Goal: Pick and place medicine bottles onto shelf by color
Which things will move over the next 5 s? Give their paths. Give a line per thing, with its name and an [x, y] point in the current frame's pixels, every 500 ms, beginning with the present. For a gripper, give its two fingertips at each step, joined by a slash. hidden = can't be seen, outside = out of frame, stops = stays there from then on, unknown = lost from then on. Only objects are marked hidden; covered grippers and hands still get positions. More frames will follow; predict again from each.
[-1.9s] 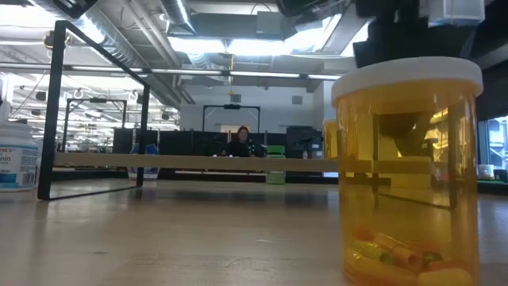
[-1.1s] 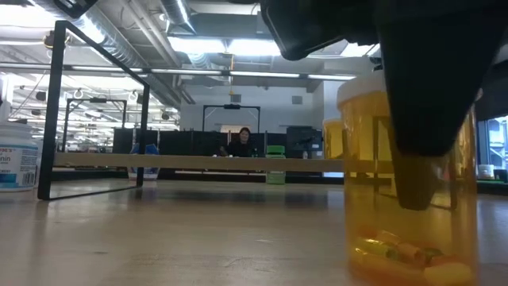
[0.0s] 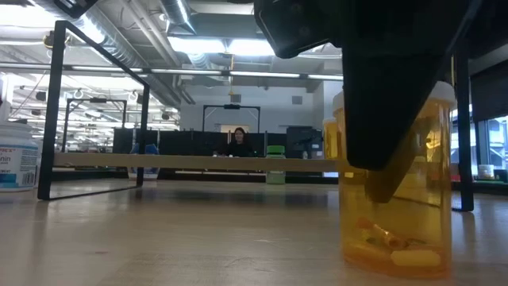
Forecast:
amber pill bottle with white cap: [395, 179] [395, 152] [368, 96] [316, 18] [294, 50] [280, 60] [285, 105] [277, 119] [264, 121] [266, 132] [262, 136]
robot's right gripper: [357, 166]/[372, 198] [357, 169]/[377, 195] [336, 94]/[360, 132] [278, 14]/[299, 38] [270, 58]/[283, 69] [269, 64]/[274, 74] [283, 119]/[284, 123] [271, 127]/[271, 129] [262, 127]/[262, 130] [259, 141]/[260, 143] [254, 143]/[255, 145]

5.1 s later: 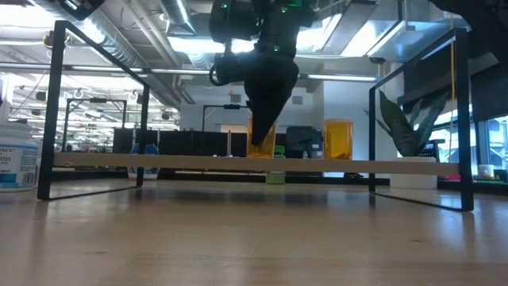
robot's left gripper: outside outside outside [70, 1]/outside [101, 19]/[100, 16] [122, 31]/[122, 29] [129, 41]/[130, 40] stops
robot's right gripper: [254, 143]/[255, 145] [253, 142]/[254, 144] [248, 118]/[251, 123] [239, 70]/[243, 81] [255, 74]/[263, 81] [269, 90]/[284, 94] [271, 112]/[285, 115] [270, 127]/[284, 131] [267, 125]/[282, 130] [265, 125]/[280, 130] [261, 123]/[276, 128]

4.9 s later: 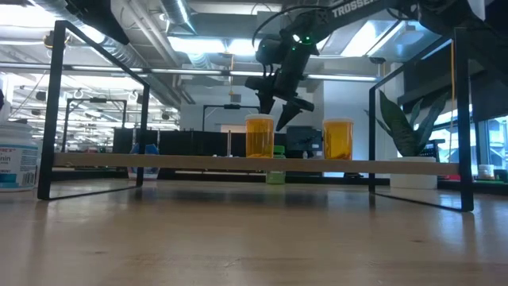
robot's right gripper: [260, 123]/[276, 128] [263, 124]/[279, 129] [263, 124]/[284, 129] [262, 124]/[283, 129] [263, 134]/[283, 140] [263, 145]/[283, 149] [262, 145]/[281, 149] [265, 145]/[281, 148] stops

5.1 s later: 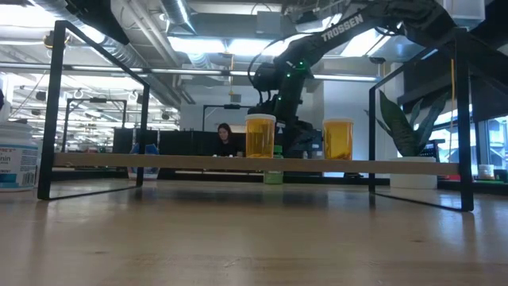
green caffeine bottle: [273, 164] [272, 164] [252, 141] [232, 117] [213, 101] [199, 94] [199, 112] [198, 122] stops
robot's left gripper: [131, 41]/[131, 41] [131, 41]/[131, 41] [131, 41]/[131, 41] [131, 41]/[131, 41] [131, 41]/[131, 41] [128, 42]/[128, 42] [121, 40]/[120, 39] [118, 38]/[116, 37] stops
robot's right gripper: [266, 149]/[279, 151] [266, 149]/[279, 151] [255, 138]/[267, 141] [229, 99]/[242, 106] [211, 77]/[226, 87] [196, 64]/[213, 78] [198, 92]/[216, 104] [195, 95]/[212, 106] stops

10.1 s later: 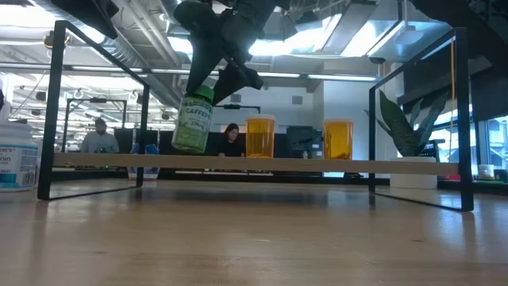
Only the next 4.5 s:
robot's right gripper: [188, 89]/[207, 103] [188, 99]/[207, 112] [184, 97]/[203, 110] [183, 96]/[202, 109] [181, 95]/[200, 108] [180, 94]/[200, 108] [181, 95]/[203, 109] [178, 93]/[202, 108] [179, 79]/[201, 93] [197, 48]/[212, 64]

